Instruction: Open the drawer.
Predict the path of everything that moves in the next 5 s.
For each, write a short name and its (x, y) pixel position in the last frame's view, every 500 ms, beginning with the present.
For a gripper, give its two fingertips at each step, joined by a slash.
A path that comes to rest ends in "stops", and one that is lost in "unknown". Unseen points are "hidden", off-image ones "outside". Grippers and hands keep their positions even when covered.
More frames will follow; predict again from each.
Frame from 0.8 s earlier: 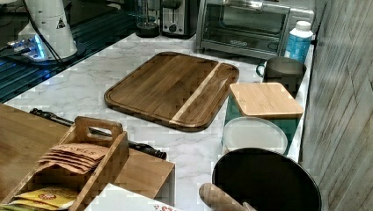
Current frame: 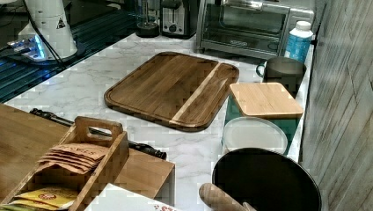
wooden drawer with black handle: (65, 163) (65, 163) (65, 163) (65, 163) (65, 163) (65, 163) (65, 163) (65, 163) (65, 163) (66, 163) (76, 153)
black robot gripper: outside outside (132, 75)/(162, 62) (117, 83)/(148, 69) (96, 99)/(130, 83) (81, 116)/(118, 100) (81, 123)/(119, 109) (84, 128)/(123, 117) (87, 134)/(126, 125) (89, 135)/(127, 126) (103, 124)/(138, 115)

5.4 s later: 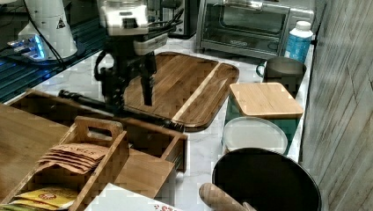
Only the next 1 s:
wooden drawer with black handle: (86, 143) (104, 126) (115, 117)
black robot gripper: (116, 114)/(148, 105) (136, 99)/(162, 92) (147, 90)/(170, 84)

